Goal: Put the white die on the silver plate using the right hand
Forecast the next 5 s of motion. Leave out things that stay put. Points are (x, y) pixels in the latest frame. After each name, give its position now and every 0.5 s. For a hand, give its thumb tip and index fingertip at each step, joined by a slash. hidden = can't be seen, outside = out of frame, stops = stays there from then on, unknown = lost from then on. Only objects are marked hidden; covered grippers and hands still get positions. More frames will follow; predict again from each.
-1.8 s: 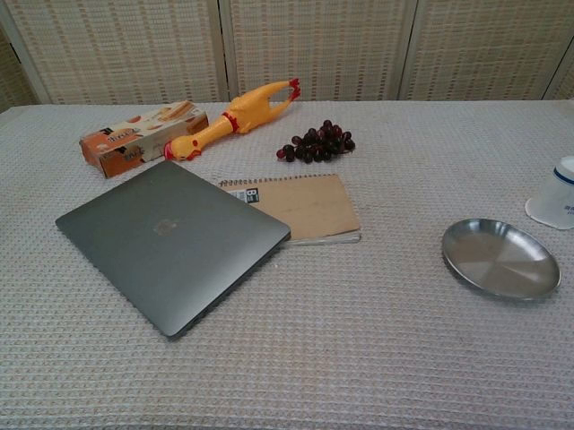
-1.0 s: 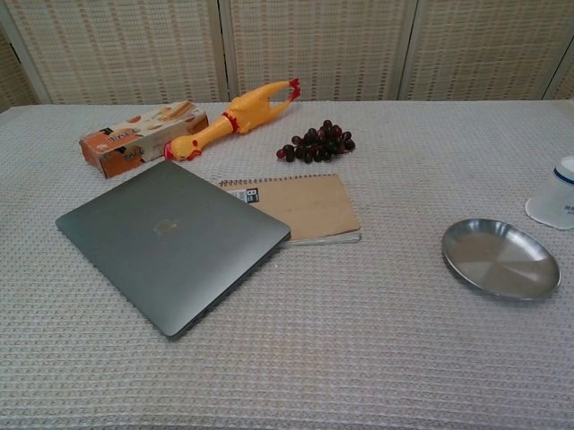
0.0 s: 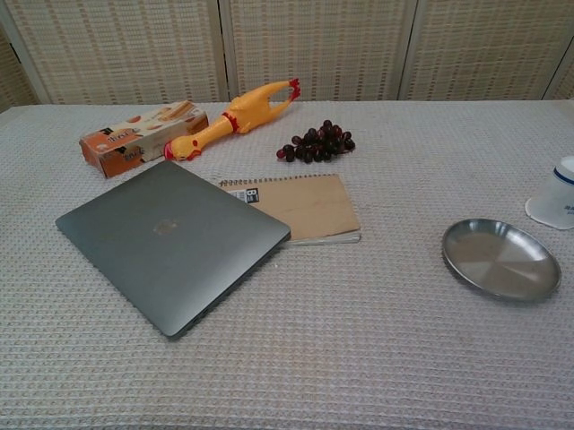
white die: hidden hidden hidden hidden hidden hidden (497, 248) (487, 267) stops
right robot hand: outside outside outside outside outside outside (516, 243)/(486, 214) (543, 219)/(503, 163) (572, 178)/(559, 123) (572, 195)/(557, 165) (572, 195)/(555, 170)

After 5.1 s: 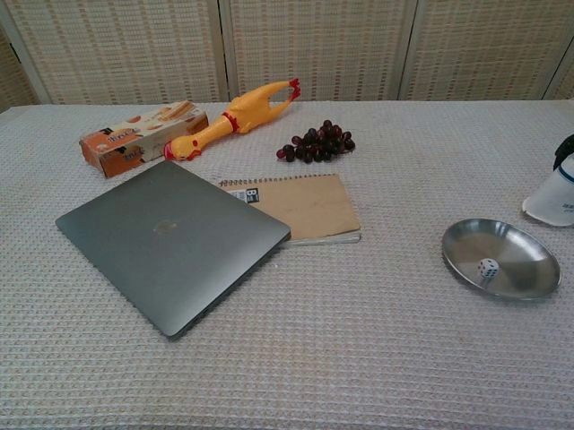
white die: (489, 268) (489, 268) (489, 268) hidden hidden hidden hidden hidden hidden (502, 255) (502, 255)
white paper cup with blue stripe: (563, 190) (536, 212) (510, 230) (516, 240) (512, 241) (518, 242) (515, 234) (524, 242) (516, 234) (538, 181) (534, 180)
right robot hand: (572, 194)/(554, 168) (556, 221)/(520, 189) (533, 241)/(491, 208) (540, 250)/(497, 220) (536, 251)/(493, 222) (542, 251)/(498, 223) (538, 244)/(496, 215) (547, 252)/(503, 222) (539, 244)/(497, 216) (559, 192)/(524, 162) (552, 188)/(519, 157)

